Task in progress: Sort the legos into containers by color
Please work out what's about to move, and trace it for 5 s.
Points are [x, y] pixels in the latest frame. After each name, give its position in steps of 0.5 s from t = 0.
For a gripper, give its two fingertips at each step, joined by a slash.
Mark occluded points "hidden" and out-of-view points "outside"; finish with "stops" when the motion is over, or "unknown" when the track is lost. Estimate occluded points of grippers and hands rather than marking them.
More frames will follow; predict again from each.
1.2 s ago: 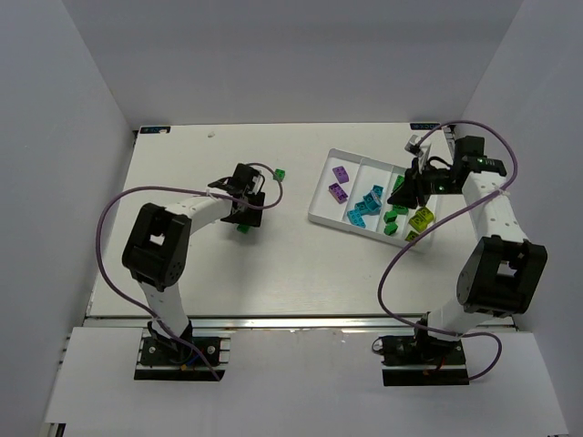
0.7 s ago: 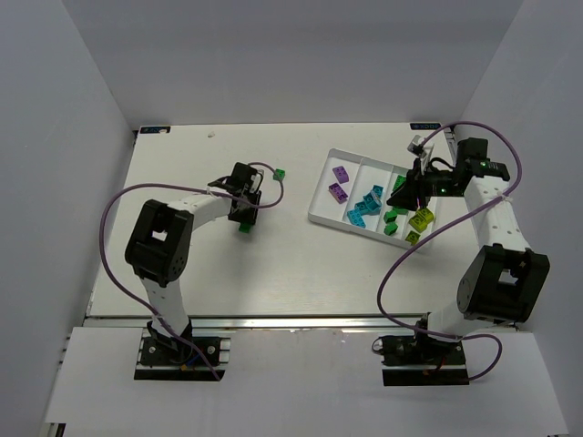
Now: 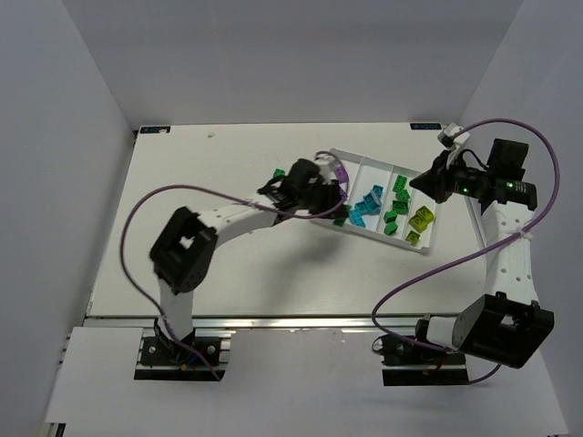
green lego piece: [341, 218] [389, 209] [396, 208] [396, 207] [396, 207] hidden hidden [396, 207] stops
small square green lego brick: [279, 175] [279, 175] [279, 175] [279, 175] [279, 175] [279, 175] hidden hidden [389, 170] [396, 178] [404, 184]
robot's left gripper: [339, 212]/[347, 214] [388, 204]/[396, 205] [393, 197]/[405, 197] [391, 181]/[391, 181] [252, 200]/[269, 195] [227, 229]/[245, 222] [225, 236]/[244, 227] [222, 237]/[241, 229] [221, 236]/[239, 227] [224, 238]/[241, 229] [221, 241]/[237, 231]
robot's right gripper: [410, 182]/[410, 182] [425, 184]/[425, 184] [426, 187]/[426, 187] [420, 189]/[422, 186] [329, 197]/[336, 183] [283, 185]/[296, 169] [276, 181]/[288, 165] [275, 180]/[279, 173] [332, 147]/[337, 139] [395, 192]/[404, 189] [395, 179]/[408, 175]

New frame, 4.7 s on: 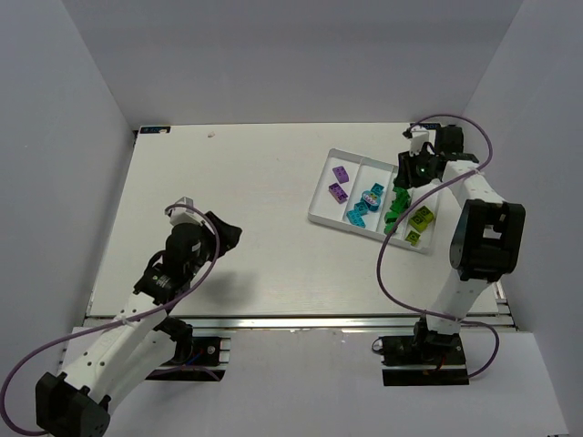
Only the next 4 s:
robot's right gripper: [397, 184]/[405, 181] [392, 179]/[412, 173] [397, 172]/[421, 160] [395, 185]/[421, 177] [398, 194]/[426, 192] [397, 202]/[424, 199] stops

